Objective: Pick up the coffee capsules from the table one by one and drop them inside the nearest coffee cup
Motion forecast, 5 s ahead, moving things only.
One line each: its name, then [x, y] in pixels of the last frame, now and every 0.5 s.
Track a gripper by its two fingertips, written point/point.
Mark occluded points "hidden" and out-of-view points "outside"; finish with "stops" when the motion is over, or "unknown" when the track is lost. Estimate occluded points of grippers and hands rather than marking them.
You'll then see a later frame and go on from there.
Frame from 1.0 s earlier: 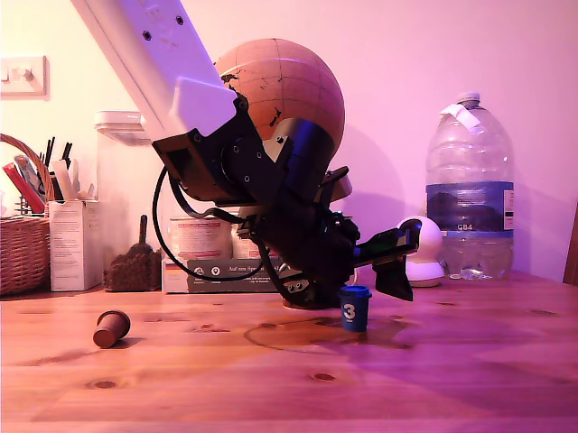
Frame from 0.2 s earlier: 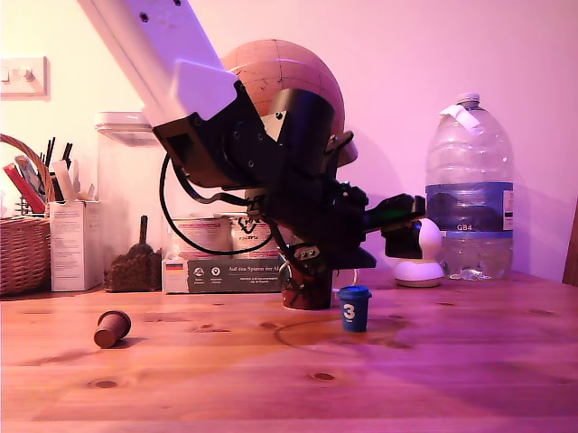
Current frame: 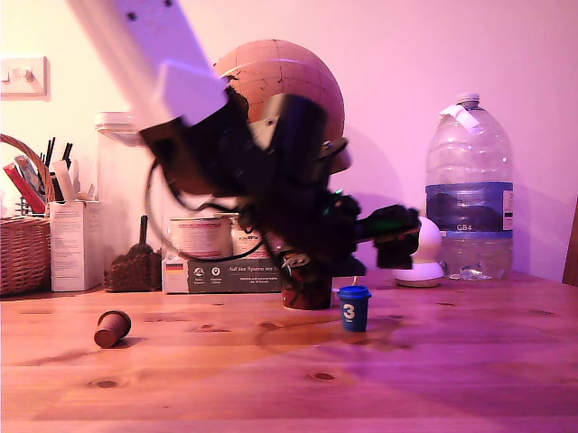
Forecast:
blue coffee capsule: [354, 309] [354, 309] [354, 309] [354, 309] [354, 309] [354, 309] [353, 309] [348, 285] [342, 246] [335, 207] [302, 184]
gripper: [367, 272]/[410, 264] [347, 270]/[391, 262] [329, 298]/[376, 293] [324, 305]/[372, 301] [331, 288]/[378, 283] [334, 299]/[381, 297] [334, 313]/[380, 312] [346, 311]/[366, 310] [347, 310]/[366, 312] [346, 248]/[364, 249] [275, 186]/[292, 186]

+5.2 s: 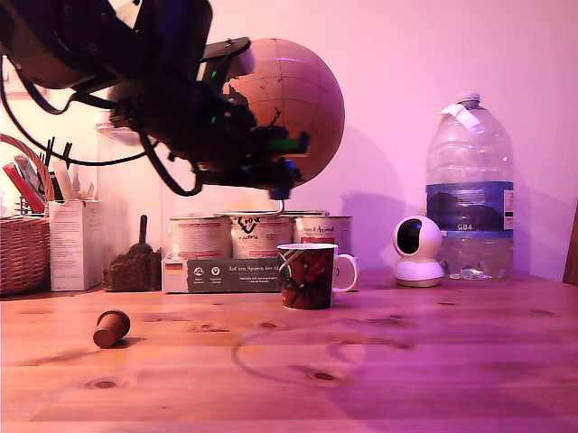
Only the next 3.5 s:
blue coffee capsule: [282, 180] [298, 157] [306, 197] [305, 208] [305, 208] hidden hidden hidden
gripper: [273, 184]/[289, 184] [289, 160]/[305, 160] [299, 202]/[313, 202] [299, 213]/[313, 213] [298, 212]/[315, 213] [292, 208]/[326, 208] [303, 212]/[310, 212] [281, 174]/[281, 174]

